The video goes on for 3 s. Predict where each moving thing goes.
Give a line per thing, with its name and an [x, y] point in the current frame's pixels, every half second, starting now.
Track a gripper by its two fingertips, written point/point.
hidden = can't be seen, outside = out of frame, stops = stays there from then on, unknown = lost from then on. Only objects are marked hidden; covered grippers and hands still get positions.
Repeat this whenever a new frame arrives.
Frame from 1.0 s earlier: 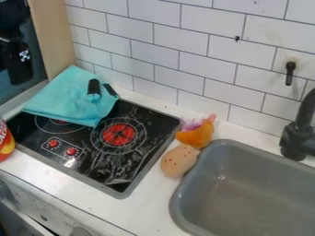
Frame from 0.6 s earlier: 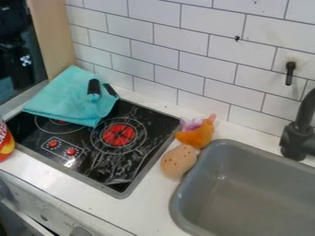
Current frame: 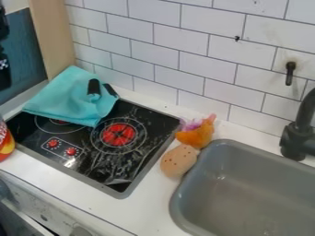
red peach can: [1, 139] [1, 139] [1, 139] [1, 139] [3, 140] [12, 146] [30, 154]
black robot gripper: [2, 89]/[0, 79] outside outside outside outside outside [22, 191]/[5, 182]

